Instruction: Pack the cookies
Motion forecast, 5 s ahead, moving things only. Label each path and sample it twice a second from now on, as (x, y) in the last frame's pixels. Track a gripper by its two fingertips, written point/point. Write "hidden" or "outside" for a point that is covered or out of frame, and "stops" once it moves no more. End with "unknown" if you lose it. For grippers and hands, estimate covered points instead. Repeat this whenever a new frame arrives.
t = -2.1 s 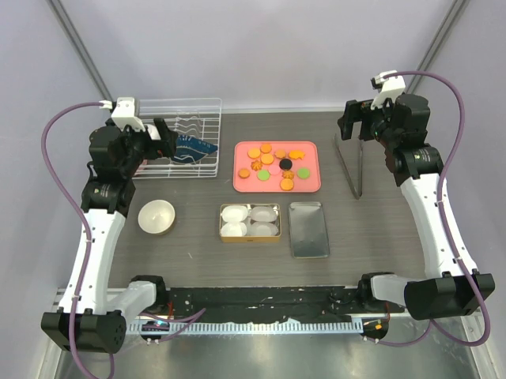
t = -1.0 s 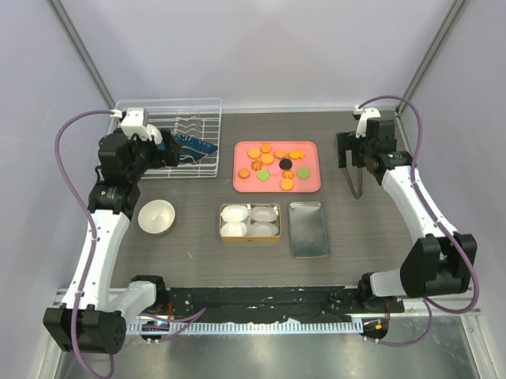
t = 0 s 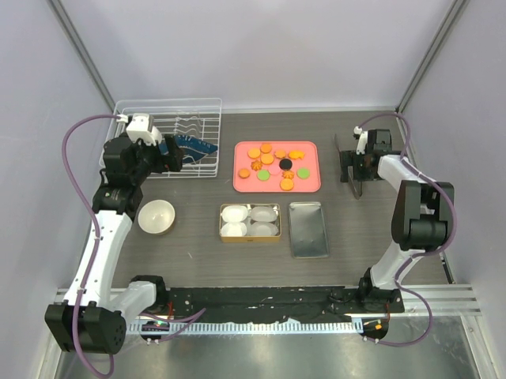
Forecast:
metal tongs: (353, 164) (353, 164) (353, 164) (356, 160) (357, 151) (343, 156) (328, 160) (319, 170) (318, 180) stops
robot's right gripper: (343, 180)/(368, 179) (342, 181)/(366, 180) (343, 177)/(364, 175) (349, 176)/(360, 175) (357, 156)/(371, 155) (357, 153)/(371, 152) (330, 156)/(344, 151) (321, 177)/(334, 171) (321, 189)/(334, 183) stops

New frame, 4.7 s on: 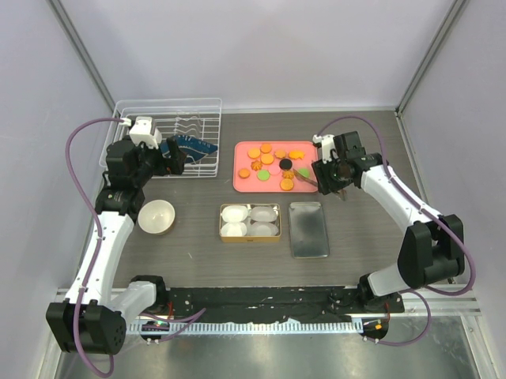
metal tongs: (319, 183) (319, 184) (320, 184) (320, 185) (320, 176) (309, 177) (299, 197) (298, 216) (297, 227) stops
green round cookie: (303, 173) (303, 173) (303, 173) (303, 173) (303, 166) (285, 167) (266, 190) (264, 213) (263, 227) stops
robot's right gripper: (321, 190)/(333, 184) (320, 190)/(332, 184) (320, 192)/(332, 187) (320, 193)/(329, 190) (321, 185)/(329, 182) (316, 181)/(324, 176) (300, 211)/(305, 204) (302, 229)/(306, 221) (303, 235)/(307, 227) stops

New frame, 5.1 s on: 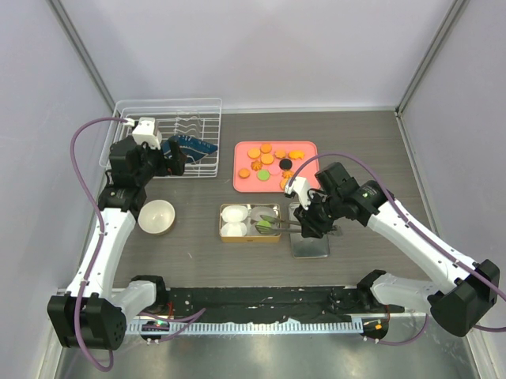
metal tongs: (297, 227) (297, 227) (296, 227) (299, 211) (305, 194) (306, 187) (307, 191) (307, 194) (307, 194) (308, 192) (306, 176)
orange round cookie: (286, 184) (286, 184) (286, 184) (286, 184) (286, 184) (286, 184) (286, 184) (286, 183) (286, 183) (287, 181) (285, 168)
robot's right gripper: (303, 234)/(307, 226) (303, 235)/(307, 225) (302, 236)/(307, 225) (304, 210)/(311, 200) (312, 191)/(322, 183) (308, 196)/(319, 187) (309, 201)/(320, 193) (310, 202)/(319, 195) (310, 203)/(318, 197) (311, 201)/(318, 196) (309, 184)/(316, 179)

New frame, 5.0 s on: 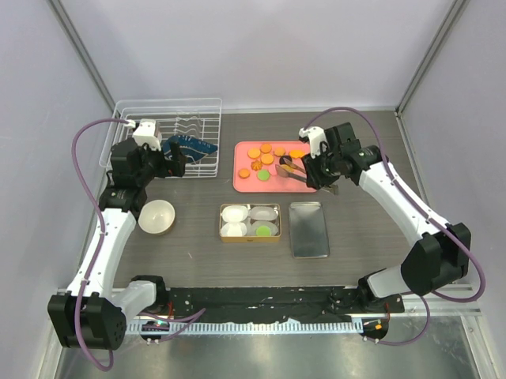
metal tongs: (306, 176) (291, 187) (275, 210) (271, 217) (268, 222) (266, 224) (266, 223) (265, 222) stops
orange round cookie: (285, 168) (262, 179) (241, 209) (237, 218) (236, 225) (235, 228) (234, 227) (234, 226) (233, 225) (234, 227) (233, 230)
robot's right gripper: (309, 184)/(316, 179) (295, 194)/(301, 187) (280, 214)/(284, 206) (276, 225)/(279, 217) (274, 229)/(277, 221) (273, 229)/(275, 220) (272, 227)/(275, 218) stops

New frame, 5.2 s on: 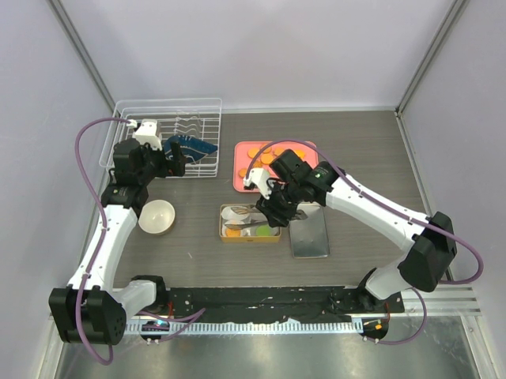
metal tongs: (265, 217) (288, 177) (302, 172) (308, 175) (308, 179) (310, 176) (295, 183) (276, 194) (270, 201) (266, 207) (263, 210)
orange swirl cookie: hidden (287, 171) (287, 171) (287, 171) (289, 169) (292, 168) (272, 177) (245, 191) (241, 199) (238, 206) (236, 210)
robot's right gripper: (271, 224)/(275, 212) (289, 187)/(298, 177) (307, 178)/(318, 170) (311, 183)/(322, 176) (311, 187)/(319, 181) (312, 185)/(318, 180) (310, 176)/(317, 171) (280, 199)/(285, 192) (270, 211)/(274, 204) (269, 214)/(273, 207) (269, 215)/(272, 208)

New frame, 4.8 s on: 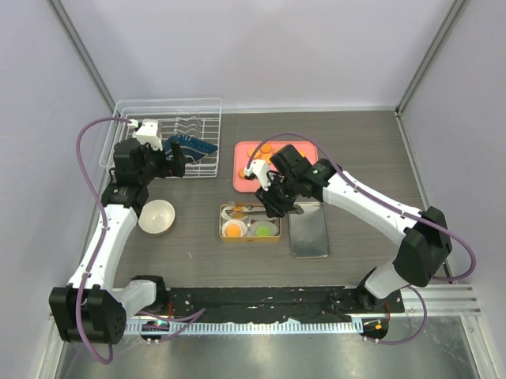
metal tongs: (263, 210) (262, 210) (262, 210) (268, 196) (293, 167) (304, 159) (304, 159) (304, 161) (304, 164) stops
robot's right gripper: (269, 215)/(273, 207) (268, 216)/(272, 207) (267, 217)/(272, 207) (269, 208)/(275, 197) (295, 172)/(305, 163) (311, 166)/(322, 160) (308, 169)/(318, 163) (304, 168)/(314, 162) (306, 172)/(315, 165) (306, 174)/(315, 168) (308, 175)/(316, 170)

